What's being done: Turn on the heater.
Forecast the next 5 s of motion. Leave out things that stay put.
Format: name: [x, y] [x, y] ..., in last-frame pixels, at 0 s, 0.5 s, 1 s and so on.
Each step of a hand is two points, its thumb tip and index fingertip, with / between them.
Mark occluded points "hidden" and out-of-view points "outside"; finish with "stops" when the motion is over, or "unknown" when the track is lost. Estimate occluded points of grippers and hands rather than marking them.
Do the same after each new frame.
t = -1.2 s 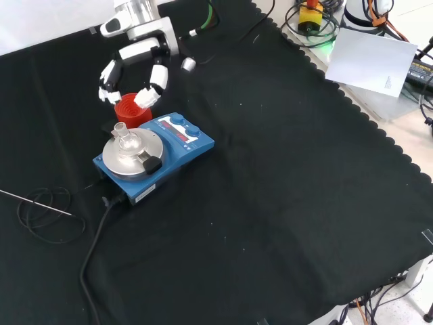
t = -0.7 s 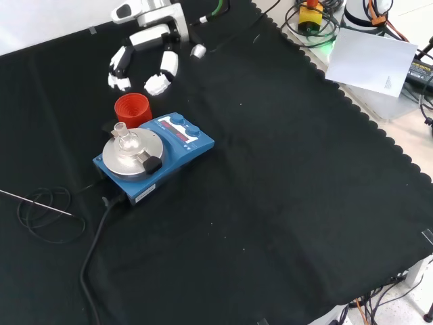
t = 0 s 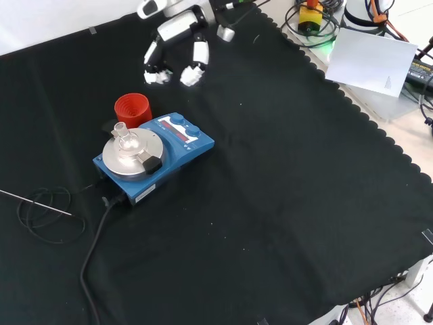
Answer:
white and black robot hand: [185, 82]/[150, 80] [203, 85]/[163, 87] [212, 86]/[172, 94] [216, 87]/[179, 100] [220, 89]/[186, 106] [227, 93]/[191, 112] [230, 97]/[194, 119] [229, 100]/[194, 122] [229, 102]/[194, 124] stops

